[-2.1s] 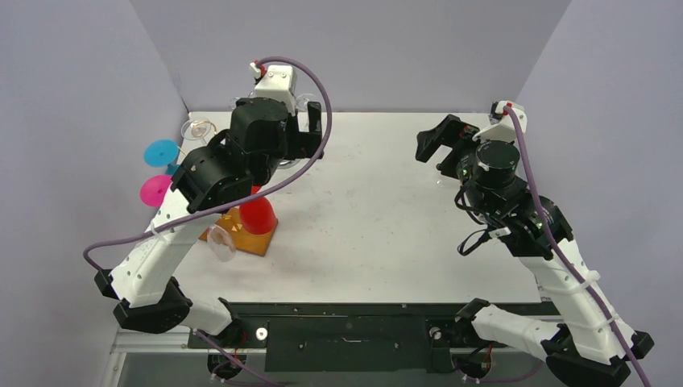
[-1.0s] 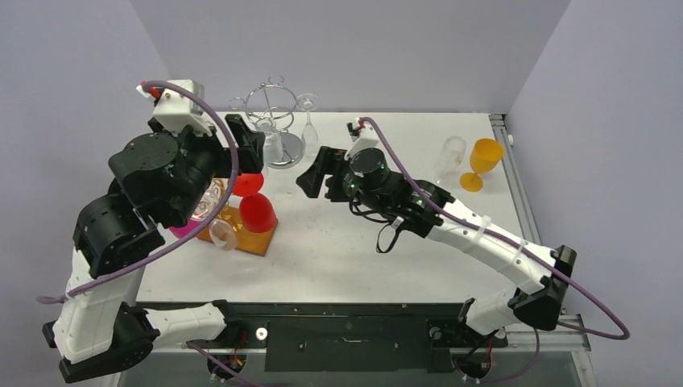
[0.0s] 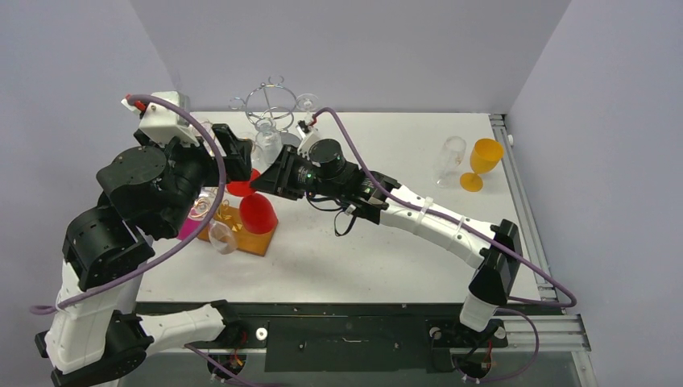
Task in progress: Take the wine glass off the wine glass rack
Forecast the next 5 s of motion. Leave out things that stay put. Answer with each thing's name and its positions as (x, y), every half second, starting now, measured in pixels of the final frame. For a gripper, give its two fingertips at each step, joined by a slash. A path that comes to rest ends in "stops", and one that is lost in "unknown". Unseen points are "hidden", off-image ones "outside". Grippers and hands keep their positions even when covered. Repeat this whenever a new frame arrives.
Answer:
red wine glass: (252, 203) (253, 193) (243, 195) (239, 201) (243, 191) (252, 181) (267, 179) (305, 167) (345, 155) (373, 145) (372, 145)
robot's left gripper: (205, 142)/(249, 141) (201, 144)/(245, 142) (200, 143)/(245, 141) (200, 142)/(244, 140) (200, 142)/(245, 139) (202, 141)/(246, 139) (213, 140)/(257, 139) (254, 137)/(296, 139) (328, 130)/(357, 131) (355, 127)/(370, 124) (362, 131)/(372, 128)
robot's right gripper: (251, 185)/(254, 186) (248, 183)/(248, 183) (241, 180)/(241, 180) (238, 186)/(238, 186) (241, 173)/(241, 173) (248, 161)/(248, 161) (262, 163)/(262, 163) (308, 161)/(308, 161) (378, 142)/(378, 142) (387, 139)/(387, 139) (389, 137)/(389, 137)

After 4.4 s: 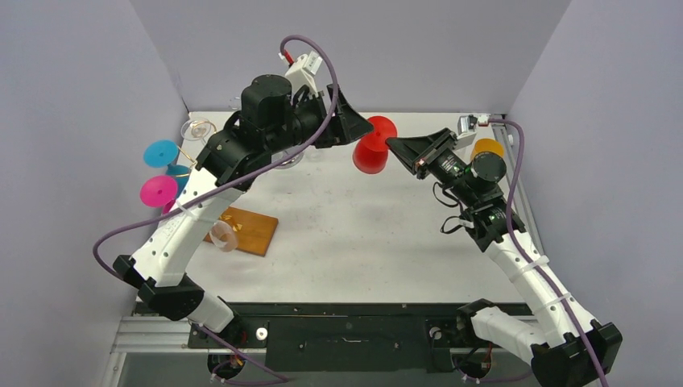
red wine glass: (374, 145) (372, 145) (370, 145) (370, 138) (372, 106) (387, 98) (399, 100) (411, 108) (438, 126) (458, 169) (457, 187)
robot's left gripper: (353, 129)/(371, 126) (358, 131)/(370, 127) (371, 133)/(372, 132) (371, 127)/(371, 127) (361, 82)/(361, 82) (373, 75)/(373, 75) (373, 75)/(373, 75) (367, 100)/(363, 66) (324, 134)/(344, 117) (307, 158)/(340, 158) (295, 153)/(329, 155)
robot's right gripper: (387, 140)/(387, 140) (390, 136)/(390, 136) (387, 138)/(387, 138) (403, 125)/(405, 137) (413, 128)/(413, 135) (404, 124)/(397, 126) (407, 124)/(403, 123) (411, 113)/(411, 113) (432, 122)/(432, 122) (444, 168)/(444, 168) (443, 186)/(443, 186)

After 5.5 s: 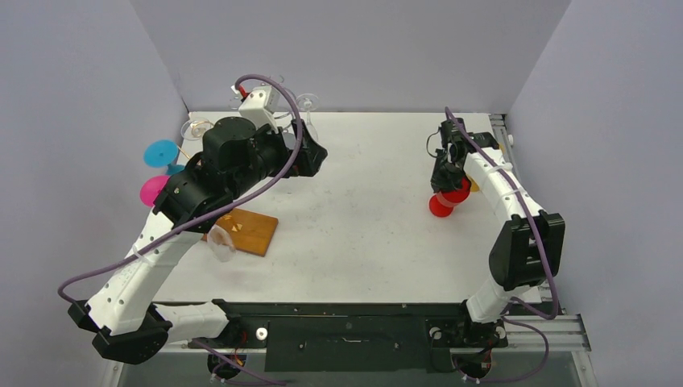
robot's left gripper: (290, 150)/(324, 151) (289, 149)/(323, 150) (292, 149)/(325, 149) (286, 149)/(320, 150) (230, 153)/(269, 150) (181, 187)/(222, 177) (176, 221)/(207, 206) (190, 224)/(211, 210) (186, 219)/(207, 206) (162, 211)/(185, 197) (151, 213)/(178, 199)
robot's right gripper: (436, 192)/(436, 192) (432, 191)/(438, 193) (432, 179)/(442, 182) (438, 166)/(455, 173) (394, 152)/(416, 160) (315, 161)/(333, 167) (314, 163)/(331, 169) (330, 162)/(346, 169) (303, 179)/(314, 185) (233, 207)/(242, 212) (212, 211)/(218, 215)

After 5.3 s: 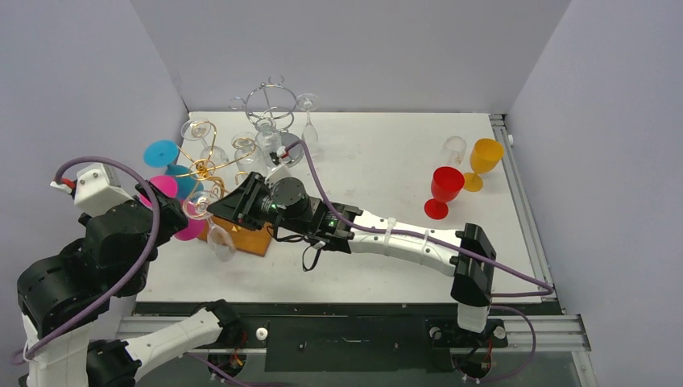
clear wine glass: (213, 227) (212, 220) (211, 218) (208, 218) (204, 216) (201, 216) (201, 217) (204, 210) (213, 204) (224, 202) (253, 195)
robot's left gripper: (151, 213)/(178, 200) (152, 213)/(180, 200) (152, 212)/(179, 200) (152, 210)/(180, 198) (153, 207)/(181, 195) (152, 206)/(180, 194) (151, 206)/(180, 194) (152, 205)/(181, 192) (154, 203)/(183, 191) (163, 199)/(192, 187) (186, 188)/(218, 179)
robot's right gripper: (209, 209)/(212, 211) (210, 210)/(210, 210) (210, 210)/(210, 210) (207, 209)/(207, 209) (198, 205)/(198, 205) (194, 205)/(194, 205) (194, 207)/(194, 207) (200, 197)/(200, 197) (207, 187)/(207, 187) (221, 191)/(221, 191) (238, 194)/(238, 194)

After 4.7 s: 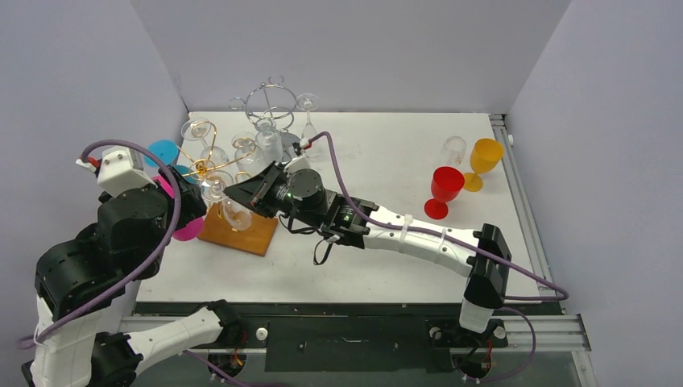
clear wine glass: (228, 201) (278, 187) (333, 170) (386, 154) (399, 155) (400, 156) (401, 156) (402, 156) (402, 156) (384, 137) (367, 140)
robot's left gripper: (169, 196)/(199, 185) (207, 177)/(239, 171) (271, 147)/(303, 154) (339, 149)/(367, 172) (362, 153)/(387, 177) (381, 150)/(403, 172) (394, 136)/(412, 155) (409, 140)/(416, 148) (413, 140)/(414, 141) (368, 87)/(368, 87) (351, 109)/(351, 108)
robot's right gripper: (226, 191)/(226, 191) (255, 196)/(255, 196) (325, 176)/(325, 176) (394, 151)/(394, 151) (407, 148)/(407, 148) (408, 149)/(408, 149) (409, 149)/(409, 149) (409, 149)/(409, 149) (411, 144)/(412, 150) (437, 146)/(444, 159) (396, 169)/(404, 175)

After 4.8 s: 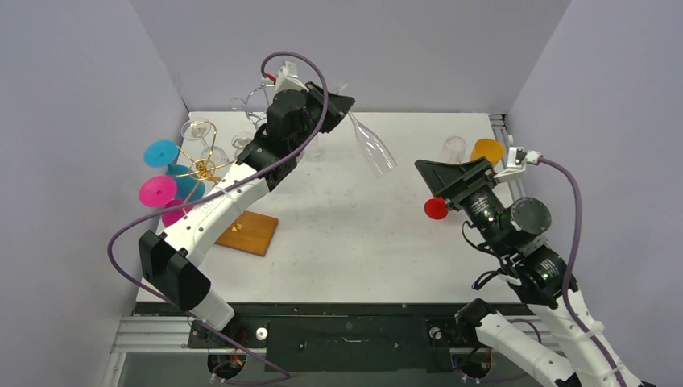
clear wine glass: (366, 138) (369, 143) (369, 144) (370, 144) (381, 137) (415, 122) (463, 120) hidden (491, 201) (484, 199) (472, 194)
robot's left gripper: (351, 99)/(351, 99) (353, 110)/(353, 110) (353, 114)/(353, 114) (351, 116)/(352, 115) (359, 128)/(364, 114) (351, 145)/(369, 128) (329, 152)/(356, 148) (325, 172)/(354, 178) (316, 177)/(346, 186) (307, 177)/(338, 187) (306, 177)/(338, 187)
robot's right gripper: (416, 160)/(423, 167) (392, 168)/(400, 174) (384, 164)/(389, 168) (382, 164)/(384, 166) (388, 150)/(388, 150) (420, 127)/(421, 128) (462, 125)/(463, 125) (535, 155)/(535, 155) (505, 186)/(506, 186) (478, 187)/(478, 187) (473, 180)/(474, 180)

